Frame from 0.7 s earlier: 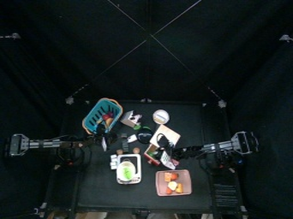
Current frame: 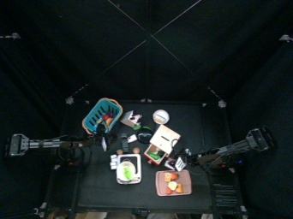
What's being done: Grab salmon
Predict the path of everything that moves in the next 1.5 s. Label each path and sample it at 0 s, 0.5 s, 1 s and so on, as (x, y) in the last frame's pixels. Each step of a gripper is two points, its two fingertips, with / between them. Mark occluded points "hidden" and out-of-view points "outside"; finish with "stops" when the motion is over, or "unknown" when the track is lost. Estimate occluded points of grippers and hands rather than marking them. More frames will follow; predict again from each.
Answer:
right gripper: (172, 168)/(166, 161) (181, 174)/(175, 167) (179, 175)/(174, 168) (178, 177)/(173, 170)

